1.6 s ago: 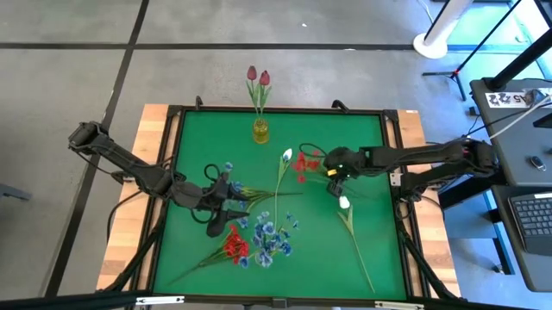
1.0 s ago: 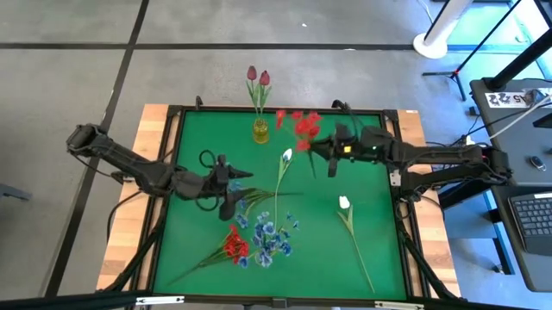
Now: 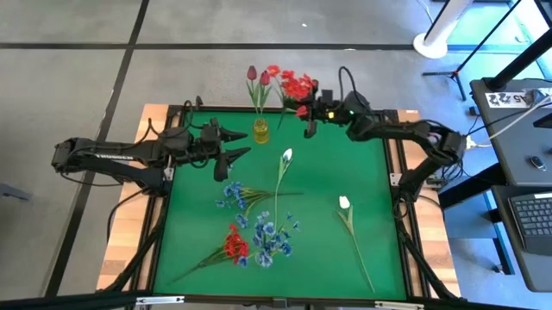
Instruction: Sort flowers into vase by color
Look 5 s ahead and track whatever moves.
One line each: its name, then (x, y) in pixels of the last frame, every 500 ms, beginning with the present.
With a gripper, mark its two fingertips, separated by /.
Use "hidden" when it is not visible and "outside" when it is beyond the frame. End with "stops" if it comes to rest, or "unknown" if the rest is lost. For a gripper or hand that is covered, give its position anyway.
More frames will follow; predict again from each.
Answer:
red flower bunch: (292, 90) (279, 90) (267, 90) (260, 95) (256, 103) (252, 111) stops
robot's left gripper: (247, 137)/(250, 149) (247, 139)/(250, 151) (243, 127)/(248, 138) (242, 128)/(247, 139) (242, 130)/(247, 141) (242, 131)/(247, 142) (236, 147)/(241, 156) (236, 155)/(241, 165) (237, 159)/(241, 169) stops
robot's right gripper: (285, 101)/(285, 101) (275, 95)/(275, 95) (264, 96)/(264, 96) (259, 106)/(259, 106) (260, 112)/(259, 100) (276, 111)/(276, 96) (297, 144)/(299, 128) (284, 163)/(293, 152) (282, 170)/(293, 162) (280, 178)/(291, 170) (272, 180)/(283, 172)

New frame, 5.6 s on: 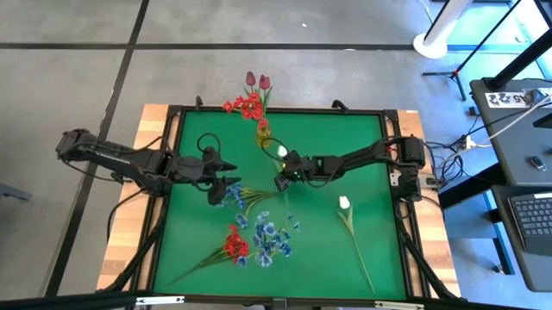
white tulip: (283, 176) (296, 167) (294, 158) (284, 151) (279, 151) (279, 150) (279, 150) (271, 146) (261, 170) (251, 202) (241, 234)
robot's left gripper: (237, 169)/(240, 180) (236, 171)/(239, 182) (245, 175)/(244, 189) (264, 164)/(263, 178) (283, 160)/(282, 173) (284, 155)/(284, 165) (285, 161)/(285, 162) (277, 159)/(277, 159) (230, 183)/(230, 183) (206, 236)/(206, 236) (241, 246)/(241, 246)
robot's right gripper: (279, 178)/(283, 175) (292, 164)/(292, 164) (285, 155)/(286, 155) (281, 151)/(281, 150) (276, 153)/(276, 153) (276, 153)/(276, 152) (276, 152)/(276, 152) (289, 161)/(290, 146) (307, 163)/(312, 148) (307, 164)/(313, 153) (308, 167)/(314, 156)

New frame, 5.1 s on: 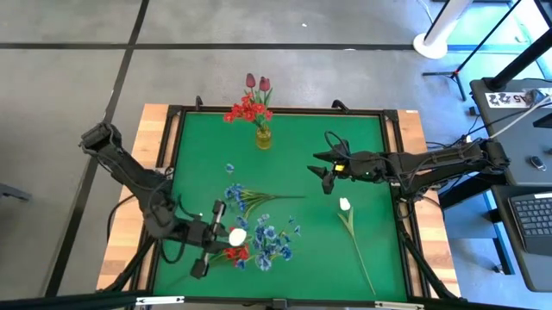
white tulip: (239, 240) (251, 241) (256, 230) (250, 231) stops
white tulip: (352, 232) (352, 232) (352, 232) (352, 232) (352, 232) (352, 232) (352, 232) (352, 232) (341, 222) (322, 204) (303, 186)
robot's left gripper: (243, 245)/(243, 245) (253, 245)/(253, 245) (255, 238)/(253, 250) (232, 231)/(229, 250) (222, 220)/(222, 238) (228, 196)/(232, 210) (225, 194)/(227, 207) (226, 196)/(227, 209) (228, 191)/(230, 204) (228, 191)/(230, 205) (235, 190)/(234, 204)
robot's right gripper: (308, 167)/(314, 156) (308, 167)/(314, 156) (307, 166)/(313, 155) (308, 175)/(312, 164) (328, 193)/(335, 185) (346, 219)/(354, 213) (351, 232)/(361, 225) (348, 235)/(358, 228) (352, 230)/(352, 229) (324, 197)/(324, 197) (294, 180)/(294, 179)

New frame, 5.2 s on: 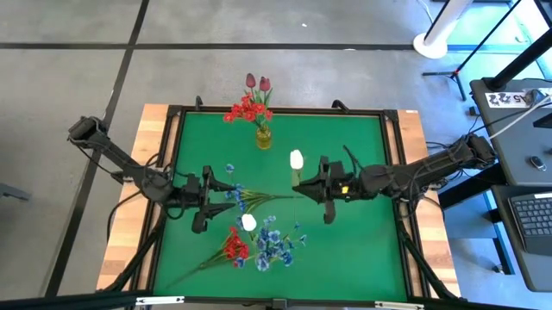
white tulip: (296, 179) (312, 187) (309, 189) (289, 169) (271, 159) (267, 157) (267, 157) (267, 157) (267, 157) (267, 157) (237, 158)
robot's left gripper: (236, 190)/(235, 205) (235, 189)/(234, 204) (235, 188)/(233, 203) (239, 179)/(236, 197) (264, 171)/(263, 188) (265, 157)/(265, 173) (265, 164)/(265, 168) (265, 169)/(265, 169) (269, 166)/(268, 174) (268, 167)/(268, 168) (254, 166)/(254, 167)
robot's right gripper: (292, 186)/(292, 186) (306, 197)/(306, 197) (307, 194)/(307, 194) (282, 180)/(282, 180) (264, 166)/(264, 166) (264, 168)/(264, 168) (264, 167)/(264, 167) (264, 168)/(264, 168) (264, 169)/(264, 169) (264, 168)/(264, 167) (281, 184)/(280, 162)

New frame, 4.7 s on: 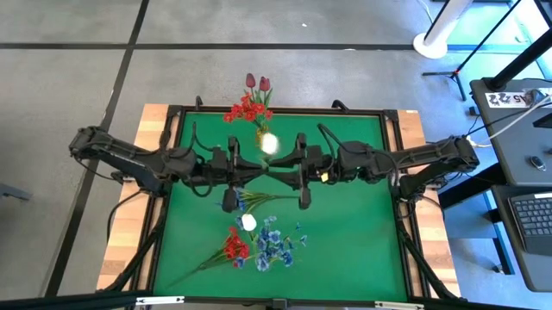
white tulip: (267, 156) (217, 159) (197, 230) (228, 258) (262, 241) (259, 253) (254, 259) stops
robot's left gripper: (266, 168)/(266, 169) (232, 178)/(232, 179) (196, 252)/(196, 252) (240, 266)/(240, 266) (268, 249)/(268, 249) (264, 254)/(264, 260) (241, 247)/(239, 267) (217, 203)/(219, 221) (233, 175)/(234, 191) stops
robot's right gripper: (267, 174)/(267, 167) (292, 178)/(295, 155) (300, 168)/(306, 151) (300, 168)/(307, 152) (300, 169)/(307, 153) (301, 169)/(307, 154) (302, 175)/(307, 159) (295, 197)/(296, 182) (273, 199)/(273, 185) (273, 202)/(274, 189) (278, 202)/(280, 189)

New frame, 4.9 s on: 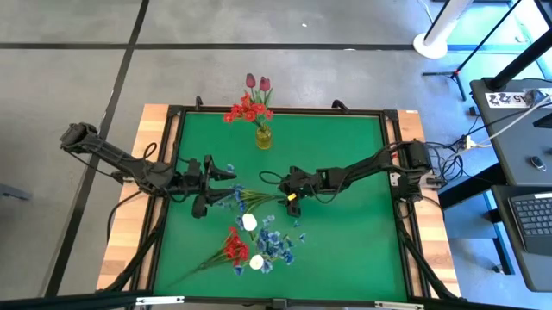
blue flower bunch: (248, 196) (248, 193) (248, 183) (249, 162) (252, 136) (254, 128) (248, 131) (239, 138) (217, 151) (175, 201) (179, 242)
robot's left gripper: (236, 178)/(234, 191) (236, 178)/(234, 191) (236, 178)/(234, 191) (228, 171)/(224, 186) (220, 163)/(218, 180) (249, 153)/(251, 169) (277, 139)/(280, 154) (279, 142)/(280, 146) (260, 151)/(261, 152) (198, 215)/(198, 216) (231, 254)/(231, 255)
robot's right gripper: (277, 201)/(279, 188) (281, 199)/(282, 193) (284, 192)/(284, 192) (284, 175)/(284, 175) (283, 157)/(283, 157) (284, 154)/(284, 153) (284, 156)/(284, 155) (283, 159)/(283, 159) (292, 165)/(290, 152) (301, 161)/(305, 146) (300, 160)/(305, 145)

